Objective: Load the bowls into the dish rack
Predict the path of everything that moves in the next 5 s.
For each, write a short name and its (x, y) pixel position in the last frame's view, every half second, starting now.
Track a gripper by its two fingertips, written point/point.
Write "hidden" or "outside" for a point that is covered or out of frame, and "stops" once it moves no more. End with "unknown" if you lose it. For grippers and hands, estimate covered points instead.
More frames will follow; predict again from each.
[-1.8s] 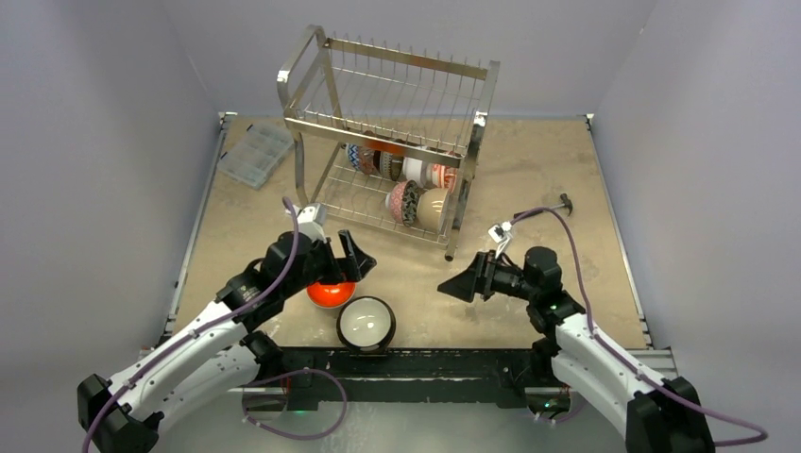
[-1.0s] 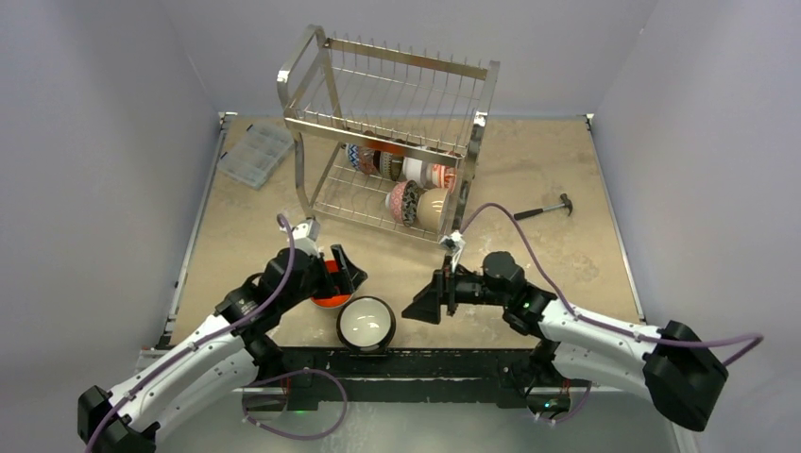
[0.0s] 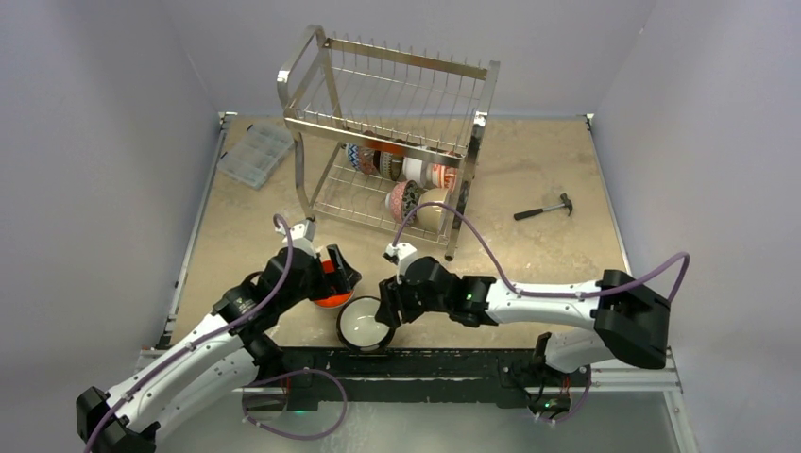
teal bowl with white inside: (365, 322) (373, 322) (394, 315) (411, 304) (411, 304) (411, 304) (412, 304) (412, 304) (412, 300) stops
brown bowl with beige inside: (365, 324) (373, 324) (393, 318) (411, 307) stops
robot's left gripper: (328, 280)/(359, 275) (329, 280)/(359, 274) (346, 273)/(373, 271) (366, 285)/(387, 284) (382, 294)/(397, 296) (391, 296)/(401, 299) (384, 293)/(397, 297) (386, 297)/(388, 298) (391, 288)/(393, 288) (388, 281)/(390, 281) (387, 265)/(405, 268)
robot's right gripper: (376, 318)/(390, 307) (384, 315)/(391, 310) (420, 297)/(425, 295) (412, 292)/(438, 281) (412, 294)/(434, 284) (410, 293)/(429, 284) (415, 294)/(436, 285) (415, 290)/(436, 279) (416, 290)/(437, 279) (421, 289)/(430, 284) (429, 285)/(430, 284)

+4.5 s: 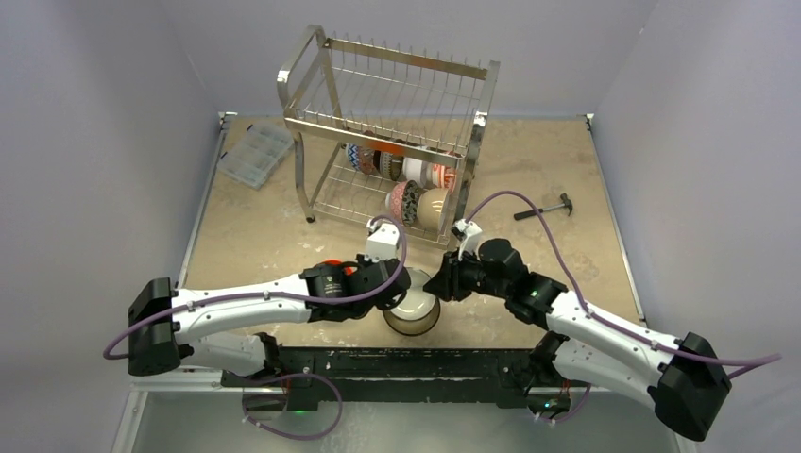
teal bowl with white inside: (411, 295) (414, 298) (411, 297) (406, 287) (418, 272) (423, 265) (423, 264) (424, 263) (424, 266) (402, 246) (371, 218)
robot's left gripper: (387, 280)/(389, 280) (383, 262)/(408, 266) (377, 255)/(411, 257) (374, 251)/(399, 243) (379, 247)/(400, 239) (393, 262)/(413, 258) (404, 276)/(424, 272) (410, 274)/(425, 270) (410, 277)/(426, 273) (390, 263)/(402, 254) (354, 234)/(368, 225)
robot's right gripper: (423, 288)/(430, 284) (428, 285)/(429, 285) (422, 283)/(423, 282) (416, 275)/(417, 274) (429, 263)/(430, 262) (435, 255)/(435, 255) (435, 255)/(435, 254) (436, 254)/(436, 254) (427, 253)/(443, 245) (429, 255)/(450, 245) (432, 258)/(455, 247)

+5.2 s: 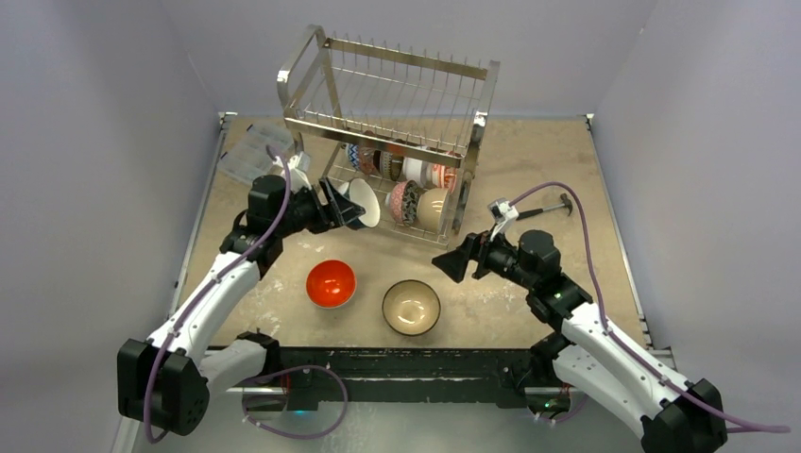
teal bowl with white inside: (357, 204) (350, 192) (353, 186) (359, 188) (364, 189) (370, 189) (376, 191) stops
robot's left gripper: (345, 215)/(362, 210) (332, 193)/(353, 194) (345, 198)/(367, 204) (345, 194)/(368, 202) (348, 197)/(371, 207) (357, 192)/(379, 202) (362, 194)/(384, 205) (356, 183)/(385, 196) (344, 178)/(379, 191) (327, 216)/(361, 219) (340, 245)/(370, 245)

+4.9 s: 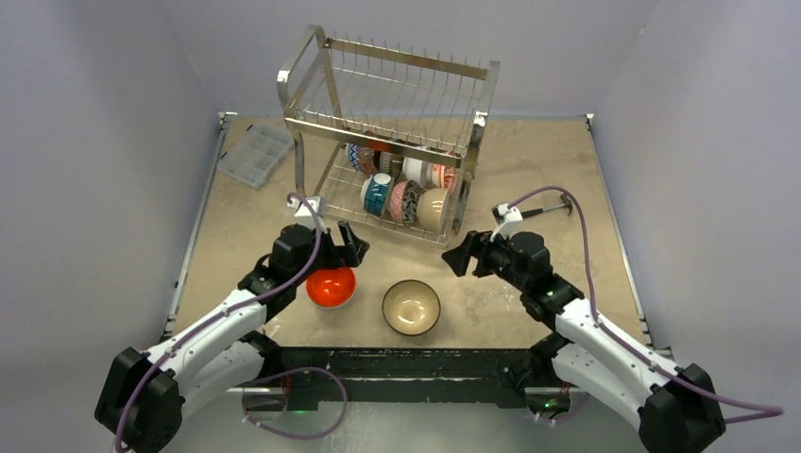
teal bowl with white inside: (378, 194) (378, 194) (384, 198) (391, 203) (394, 204) (396, 200) (399, 194) stops
metal two-tier dish rack: (388, 141) (388, 141) (396, 145) (405, 149) (409, 151) (410, 147) (412, 140) stops
robot's left gripper: (336, 244)/(367, 244) (351, 257)/(376, 256) (354, 264)/(376, 261) (351, 261)/(374, 257) (343, 247)/(371, 244) (349, 251)/(375, 248) (356, 256)/(380, 253) (358, 264)/(381, 261) (356, 261)/(380, 258) (353, 253)/(376, 252) (353, 252)/(377, 251)
robot's right gripper: (443, 254)/(467, 249) (447, 229)/(465, 226) (453, 226)/(455, 225) (466, 237)/(471, 236) (460, 241)/(478, 239) (462, 247)/(473, 247) (468, 222)/(483, 224) (460, 219)/(488, 216) (452, 266)/(473, 259) (440, 286)/(457, 280) (428, 304)/(443, 298)

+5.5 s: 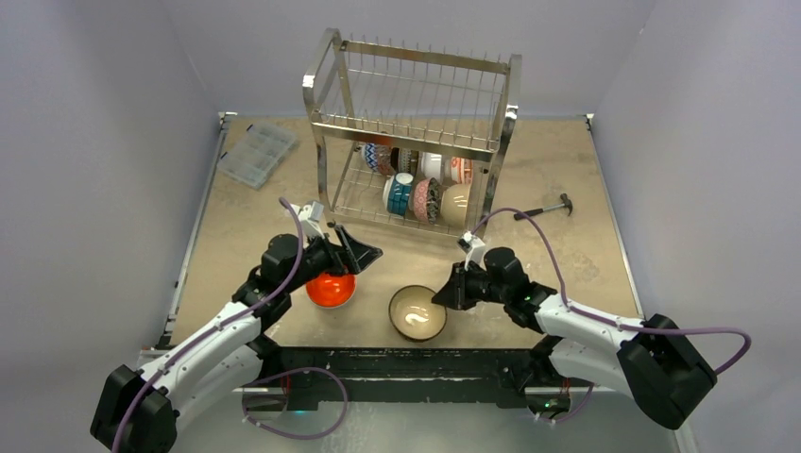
brown bowl with beige inside: (417, 313) (423, 304) (427, 282) (428, 263) (426, 259) (426, 255) (426, 256) (421, 257) (406, 257) (392, 254) (380, 240)
robot's left gripper: (359, 251)/(380, 251) (362, 255)/(382, 254) (372, 262)/(387, 259) (387, 271)/(399, 269) (406, 280)/(418, 280) (412, 271)/(422, 269) (414, 271)/(425, 267) (414, 272)/(425, 269) (396, 284)/(412, 278) (376, 266)/(392, 259) (362, 253)/(378, 246)
robot's right gripper: (432, 299)/(434, 298) (437, 299)/(437, 298) (440, 285)/(441, 285) (442, 255)/(442, 255) (441, 248)/(441, 248) (441, 248)/(442, 248) (441, 250)/(442, 250) (441, 251)/(445, 251) (437, 245)/(453, 240) (439, 250)/(461, 242) (442, 255)/(464, 246)

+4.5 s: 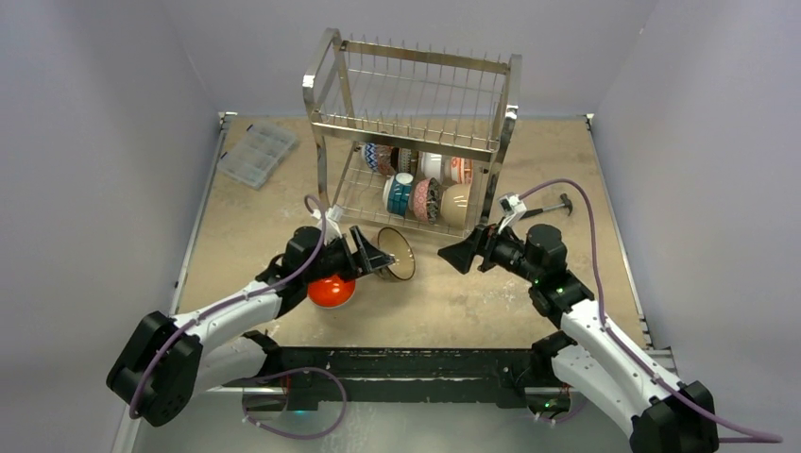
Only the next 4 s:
brown bowl with beige inside: (392, 254) (380, 240) (368, 226) (355, 209) (355, 235) (356, 250) (364, 249) (378, 262) (390, 268)
orange bowl: (330, 284) (330, 284) (330, 284) (330, 284) (325, 292) (320, 299) stops
robot's left gripper: (377, 266)/(392, 259) (362, 253)/(378, 246) (351, 236)/(370, 229) (331, 205)/(355, 206) (347, 183)/(348, 183) (320, 210)/(346, 208) (338, 260)/(355, 255) (356, 262)/(358, 261) (383, 266)/(386, 266)
robot's right gripper: (439, 250)/(461, 242) (442, 255)/(464, 246) (441, 260)/(464, 251) (438, 264)/(458, 254) (437, 265)/(456, 255) (434, 267)/(453, 256) (433, 268)/(451, 258) (432, 271)/(449, 261) (430, 274)/(445, 263)

